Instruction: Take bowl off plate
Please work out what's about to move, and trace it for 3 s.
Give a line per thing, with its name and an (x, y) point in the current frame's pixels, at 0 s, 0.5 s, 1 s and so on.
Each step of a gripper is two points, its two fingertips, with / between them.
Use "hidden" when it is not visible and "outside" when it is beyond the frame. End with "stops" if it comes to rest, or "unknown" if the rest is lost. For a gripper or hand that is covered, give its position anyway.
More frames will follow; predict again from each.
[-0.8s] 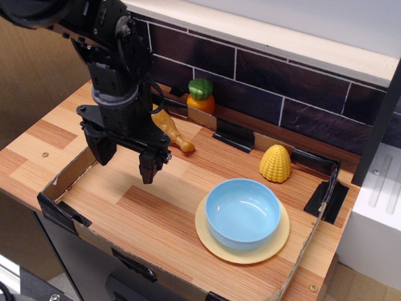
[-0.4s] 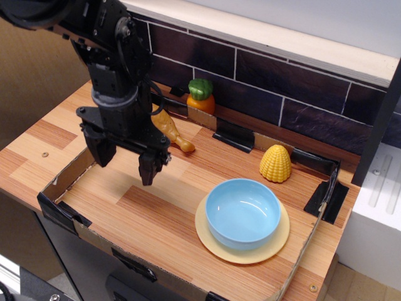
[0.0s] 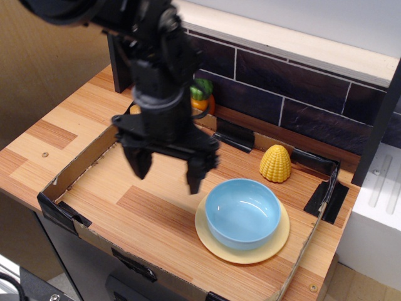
light blue bowl: (242, 214) (242, 214) (242, 214) (245, 215) (235, 204) (193, 190) (146, 186)
black robot gripper: (142, 179)/(194, 194) (175, 192)/(230, 205) (187, 213)/(235, 225) (198, 217)/(226, 224) (190, 202)/(201, 204) (152, 192)/(162, 193) (109, 191)/(119, 193)

